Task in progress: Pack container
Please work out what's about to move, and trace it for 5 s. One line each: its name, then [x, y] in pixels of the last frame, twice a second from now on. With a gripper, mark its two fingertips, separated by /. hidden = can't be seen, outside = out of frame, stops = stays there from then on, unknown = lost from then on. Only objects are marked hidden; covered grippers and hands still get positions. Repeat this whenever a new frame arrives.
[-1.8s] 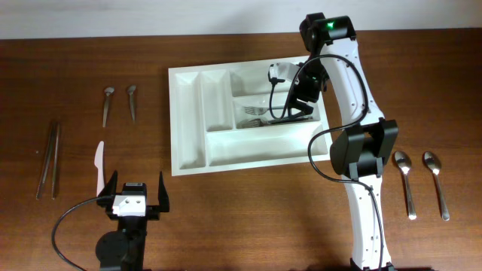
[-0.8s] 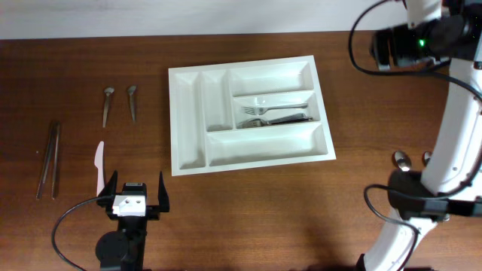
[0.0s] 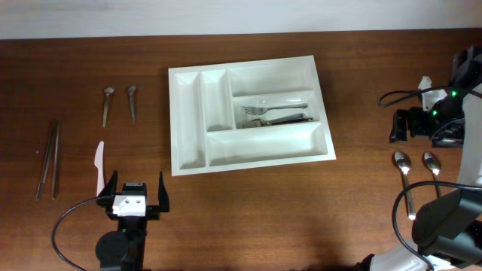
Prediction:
robot's right gripper: [392, 138]/[431, 142] [388, 162]/[424, 157] [402, 178]/[438, 176] [400, 173]/[434, 171] [389, 189]/[420, 186] [386, 193]/[415, 188] [391, 191]/[421, 183] [391, 192]/[421, 184] [392, 191]/[421, 185] [389, 190]/[419, 183] [393, 187]/[412, 183]

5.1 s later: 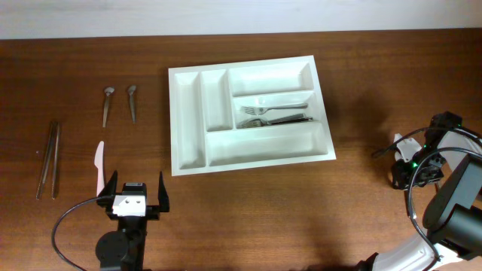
large metal spoon: [405, 184] [404, 184] [404, 184] [403, 174] [386, 120] hidden hidden [271, 83] stops
robot's right gripper: [394, 187]/[410, 183] [398, 186]/[406, 184] [402, 183]/[405, 183] [404, 178]/[404, 178] [375, 100]/[375, 100] [301, 76]/[301, 75] [280, 82]/[280, 80] [274, 75]/[274, 72] [304, 80]/[322, 48] [377, 91]/[415, 67] [424, 134]/[469, 127]

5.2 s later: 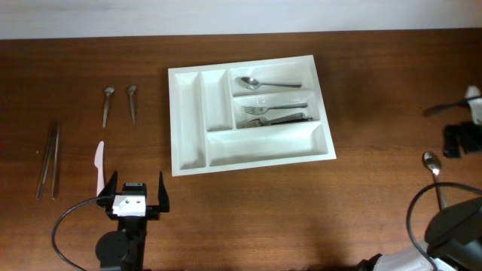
robot's right gripper: [446, 154]/outside [444, 163]/outside [429, 172]/[462, 172] [427, 174]/[461, 178] [462, 157]/outside [429, 190]/[470, 194] [419, 187]/[455, 191] [419, 189]/[453, 190] [421, 187]/[454, 185] [420, 187]/[451, 185] [433, 184]/[437, 184]

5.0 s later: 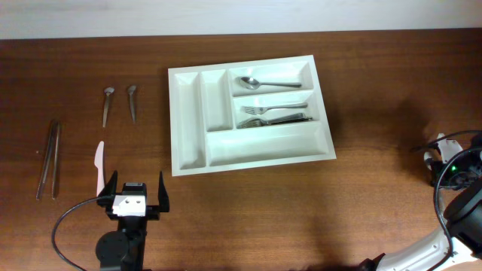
large metal spoon: [438, 185] [439, 183] [429, 145] [377, 74] [330, 29] [303, 37] [282, 50] [274, 74] stops
robot's right gripper: [433, 185]/[437, 184] [435, 184]/[436, 184] [429, 143]/[429, 143] [361, 51]/[361, 51] [322, 28]/[322, 28] [280, 41]/[280, 41] [278, 59]/[278, 58] [274, 65]/[281, 58] [273, 53]/[281, 44] [277, 68]/[284, 60] [279, 74]/[286, 66]

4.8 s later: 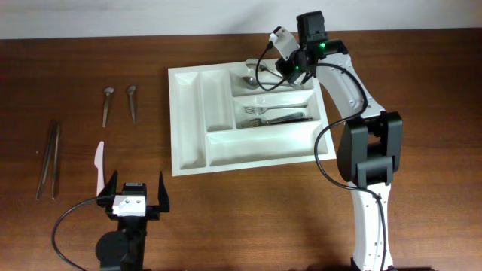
large metal spoon: [274, 74] [274, 74] [274, 74] [274, 74] [274, 74] [274, 74] [274, 74] [272, 76] [269, 79] [266, 81] [264, 84]
robot's right gripper: [279, 70]/[286, 63] [280, 78]/[287, 71] [286, 74]/[289, 71] [288, 73]/[288, 73] [287, 73]/[287, 73] [284, 74]/[284, 74] [282, 75]/[282, 75] [280, 78]/[280, 78] [275, 79]/[275, 79] [269, 76]/[271, 74] [321, 18]/[325, 16]

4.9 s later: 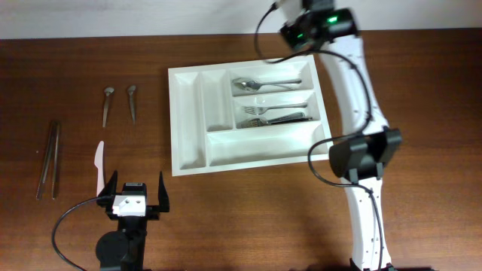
robot's left gripper: [117, 173]/[159, 173] [117, 173]/[159, 173] [117, 173]/[159, 173] [117, 173]/[159, 173] [117, 173]/[159, 173] [119, 172]/[161, 173] [121, 170]/[162, 171] [40, 157]/[94, 145] [66, 109]/[109, 107] [58, 96]/[98, 90] [73, 122]/[109, 118]
robot's right gripper: [297, 27]/[300, 25] [428, 38]/[433, 37] [480, 68]/outside [437, 93]/[475, 106] [434, 97]/[471, 109] stops

